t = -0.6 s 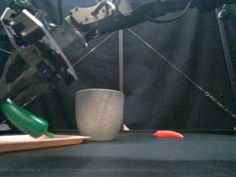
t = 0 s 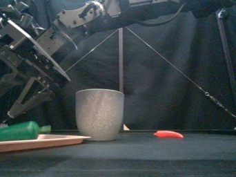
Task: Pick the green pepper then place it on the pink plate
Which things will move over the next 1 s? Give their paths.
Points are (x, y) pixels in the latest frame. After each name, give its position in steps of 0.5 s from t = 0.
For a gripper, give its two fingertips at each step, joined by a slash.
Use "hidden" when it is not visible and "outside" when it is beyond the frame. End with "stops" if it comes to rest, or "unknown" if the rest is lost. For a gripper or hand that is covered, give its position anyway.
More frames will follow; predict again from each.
right gripper: (0, 102)/(9, 116) (22, 40)/(41, 62) (84, 18)/(85, 44)

